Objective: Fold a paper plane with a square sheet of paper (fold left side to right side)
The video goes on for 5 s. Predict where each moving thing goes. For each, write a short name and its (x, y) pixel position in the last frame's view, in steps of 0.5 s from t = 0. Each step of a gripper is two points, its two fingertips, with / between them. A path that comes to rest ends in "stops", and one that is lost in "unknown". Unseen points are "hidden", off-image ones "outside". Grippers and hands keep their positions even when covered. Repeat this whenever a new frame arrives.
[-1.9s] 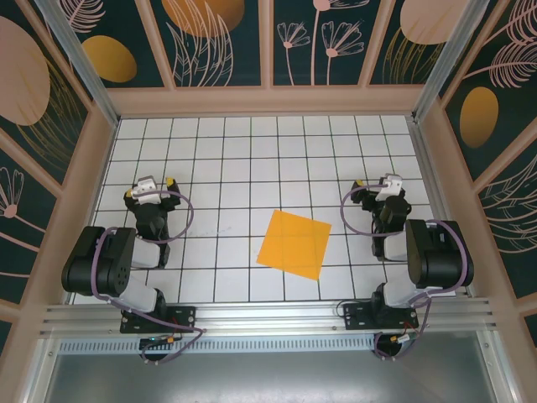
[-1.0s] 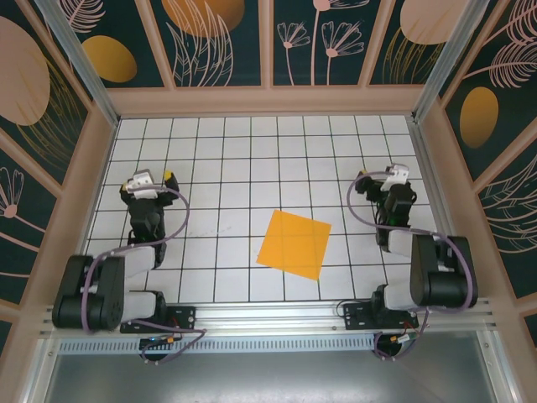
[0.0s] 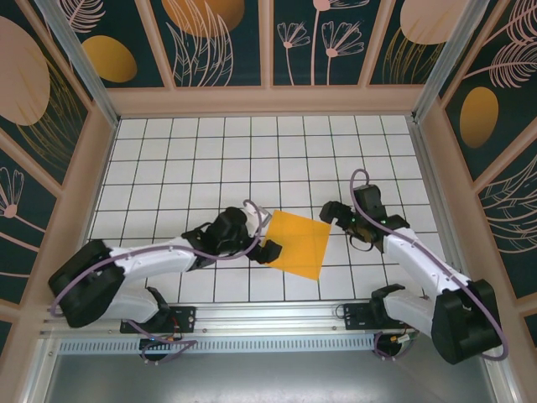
orange square paper sheet: (294, 244) (294, 244) (294, 244) (293, 243) (289, 241) (302, 223) (303, 186) (298, 169) (297, 172) (291, 194) (284, 218)
robot's left gripper: (260, 229)/(280, 246) (268, 244)/(287, 262) (271, 244)/(289, 262) (271, 245)/(289, 262) (271, 244)/(289, 261) (246, 207)/(269, 217) (253, 180)/(270, 195) (263, 172)/(275, 194) (272, 178)/(276, 189) (273, 192)/(273, 192) (268, 230)/(268, 230)
robot's right gripper: (326, 214)/(351, 226) (316, 219)/(343, 228) (307, 224)/(334, 231) (297, 231)/(321, 235) (293, 236)/(303, 237) (301, 220)/(307, 220) (301, 180)/(304, 178) (300, 164)/(301, 160) (299, 172)/(300, 168) (302, 175)/(308, 165) (316, 183)/(338, 183)

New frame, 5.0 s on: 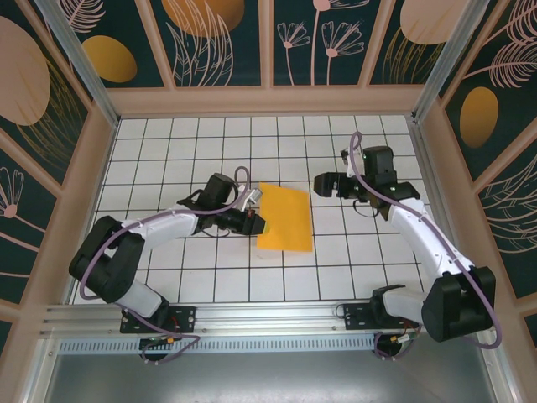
robot's left gripper: (268, 230)/(268, 230) (261, 234)/(262, 234) (260, 235)/(260, 235) (260, 226)/(269, 227) (267, 220)/(278, 220) (274, 229)/(286, 230) (278, 226)/(290, 227) (279, 225)/(290, 226) (275, 221)/(288, 222) (266, 219)/(282, 219) (273, 218)/(286, 217)
robot's right gripper: (316, 183)/(338, 183) (301, 208)/(313, 211) (294, 212)/(304, 216) (295, 216)/(304, 219) (295, 216)/(303, 218) (299, 214)/(307, 218) (290, 203)/(299, 208) (285, 211)/(290, 215) (289, 215)/(289, 215) (300, 216)/(301, 217) (303, 219)/(304, 220)

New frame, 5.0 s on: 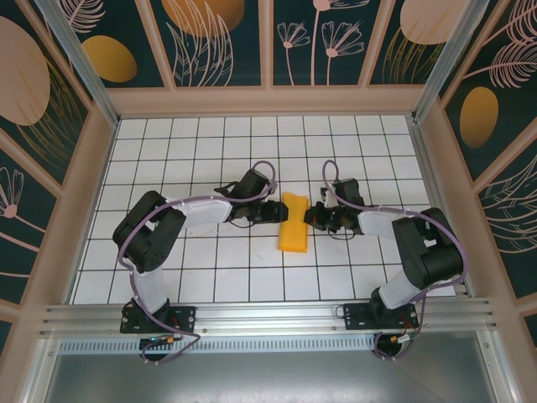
robot's right gripper: (303, 219)/(304, 220) (304, 220)/(306, 222) (317, 207)/(324, 211) (322, 208)/(329, 212) (322, 210)/(329, 214) (321, 211)/(328, 215) (317, 214)/(324, 218) (314, 217)/(320, 220) (309, 219)/(310, 220) (304, 220)/(305, 221) (303, 221)/(305, 222)

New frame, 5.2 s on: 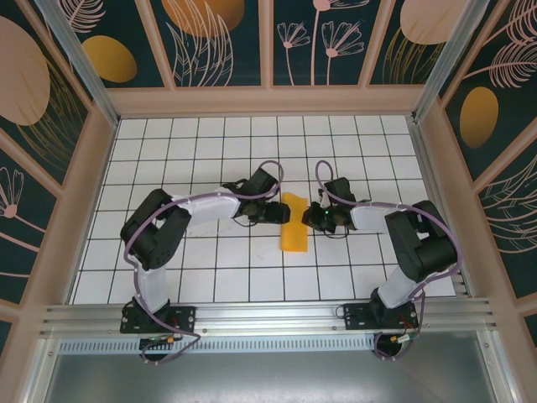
robot's left gripper: (269, 217)/(285, 218) (284, 209)/(294, 207) (286, 221)/(295, 220) (280, 226)/(289, 225) (280, 226)/(289, 225) (280, 226)/(289, 226) (281, 227)/(290, 227) (283, 233)/(292, 235) (288, 242)/(297, 245) (289, 243)/(299, 246) (290, 245)/(301, 247)
robot's right gripper: (303, 221)/(305, 222) (303, 221)/(305, 222) (303, 221)/(304, 222) (303, 221)/(304, 222) (298, 208)/(299, 208) (289, 210)/(290, 211) stops

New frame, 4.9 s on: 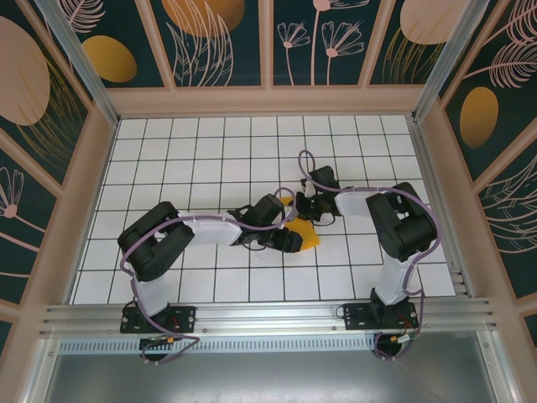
robot's left gripper: (290, 245)/(301, 247) (288, 251)/(300, 256) (271, 226)/(283, 228) (287, 236)/(297, 237) (288, 240)/(297, 242) (289, 242)/(298, 245) (288, 251)/(297, 255) (286, 255)/(297, 260) (286, 240)/(296, 242) stops
robot's right gripper: (288, 213)/(289, 213) (287, 212)/(288, 213) (289, 213)/(290, 213) (289, 213)/(290, 213) (289, 213)/(290, 213) (289, 213)/(290, 213) (289, 213)/(290, 213) (289, 213)/(290, 213) (289, 213)/(290, 213) (288, 212)/(290, 213) (305, 185)/(312, 189)

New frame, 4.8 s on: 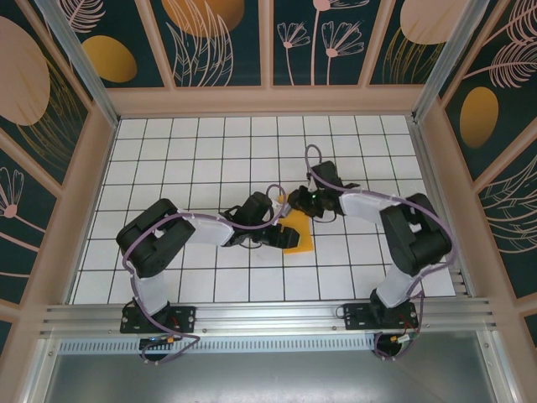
robot's left gripper: (290, 241)/(300, 242) (290, 241)/(300, 242) (290, 241)/(301, 242) (291, 233)/(302, 234) (288, 223)/(300, 223) (285, 216)/(297, 216) (287, 207)/(300, 207) (285, 194)/(298, 194) (276, 184)/(289, 183) (280, 194)/(291, 193) (290, 192)/(301, 192)
robot's right gripper: (289, 204)/(296, 208) (316, 217)/(317, 217) (304, 240)/(305, 240) (305, 241)/(306, 241) (305, 240)/(306, 240) (306, 238)/(306, 238) (306, 235)/(306, 235) stops

